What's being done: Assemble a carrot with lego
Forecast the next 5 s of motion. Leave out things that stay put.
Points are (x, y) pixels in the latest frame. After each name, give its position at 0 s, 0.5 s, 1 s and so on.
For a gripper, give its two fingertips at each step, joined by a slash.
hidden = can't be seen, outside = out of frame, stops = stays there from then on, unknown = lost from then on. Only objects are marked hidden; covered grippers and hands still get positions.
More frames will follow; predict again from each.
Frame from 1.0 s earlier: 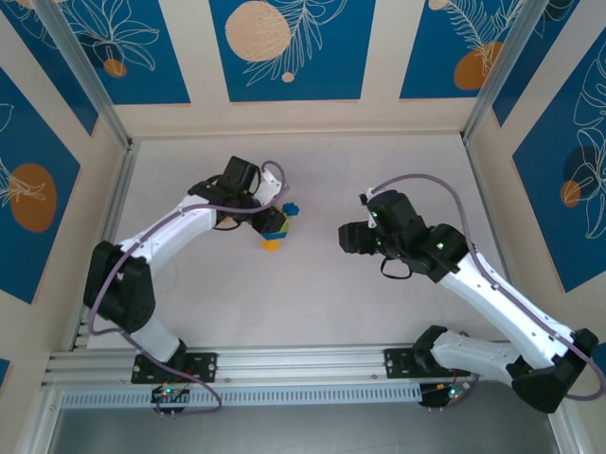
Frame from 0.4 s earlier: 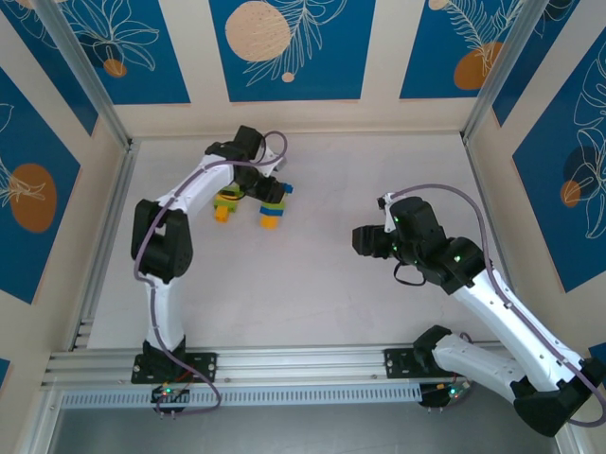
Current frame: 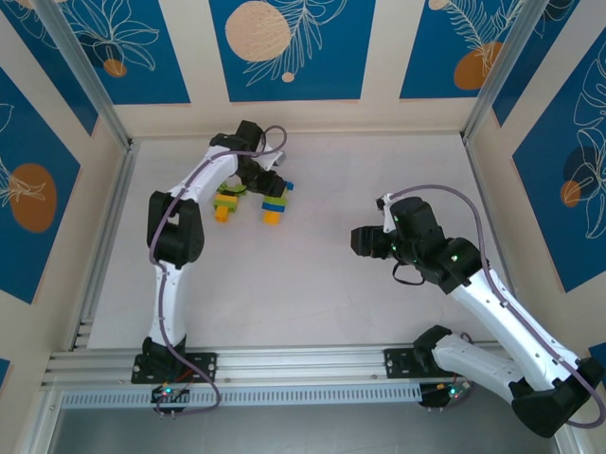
robot's left gripper: (273, 194)/(281, 195) (271, 194)/(279, 195) (270, 195)/(278, 196) (271, 195)/(280, 196) (267, 194)/(283, 196) (259, 197)/(283, 199) (199, 199)/(229, 199) (174, 226)/(207, 225) (183, 215)/(215, 218) stops
robot's right gripper: (356, 235)/(379, 232) (355, 236)/(377, 234) (355, 237)/(376, 235) (354, 239)/(376, 237) (354, 239)/(375, 238) (355, 240)/(376, 238) (379, 213)/(411, 215) (395, 226)/(424, 230) (384, 210)/(414, 210) stops

